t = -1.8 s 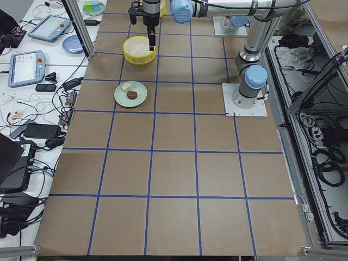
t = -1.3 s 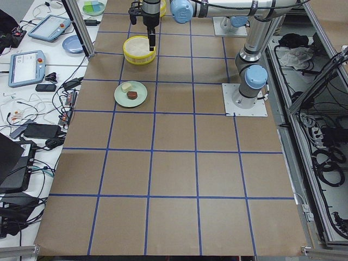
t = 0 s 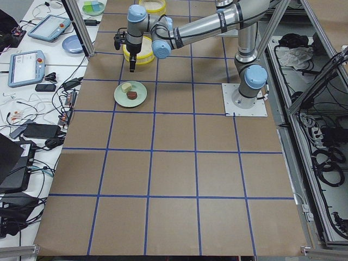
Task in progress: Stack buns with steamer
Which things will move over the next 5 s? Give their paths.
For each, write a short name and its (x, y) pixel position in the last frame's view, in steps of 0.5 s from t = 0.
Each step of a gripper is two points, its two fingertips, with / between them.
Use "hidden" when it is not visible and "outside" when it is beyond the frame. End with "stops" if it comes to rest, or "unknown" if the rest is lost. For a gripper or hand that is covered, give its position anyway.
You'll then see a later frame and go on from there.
pale yellow bun: (126, 87) (126, 87) (126, 87) (125, 87) (125, 81) (126, 63) (131, 47) (135, 47) (136, 49) (138, 51) hidden
yellow steamer tier: (152, 8) (152, 8) (152, 8) (153, 7) (153, 6) (152, 3) (152, 1) (151, 2) (148, 3) (146, 7) (142, 20)
left gripper: (132, 72)/(133, 67) (128, 81)/(129, 76) (124, 90)/(126, 85) (124, 88)/(125, 84) (123, 81)/(124, 78) (125, 63)/(126, 60) (130, 48)/(131, 44) (135, 48)/(135, 44) (136, 51)/(136, 47) (137, 57)/(137, 53) (132, 74)/(133, 70)

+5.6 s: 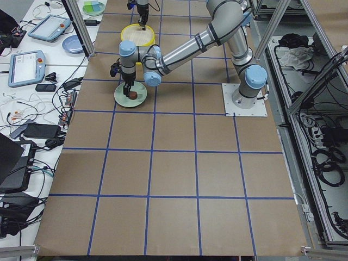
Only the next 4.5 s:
brown bun: (132, 95) (130, 92) (129, 89) (129, 71) (129, 48) (132, 44) (136, 46) (139, 48) stops
left gripper: (127, 96)/(129, 91) (127, 94)/(128, 89) (126, 91)/(127, 87) (127, 73)/(128, 69) (129, 50)/(130, 46) (132, 46)/(133, 42) (137, 47)/(137, 43) (140, 48)/(140, 44) (140, 49)/(140, 45) (145, 49)/(145, 44)

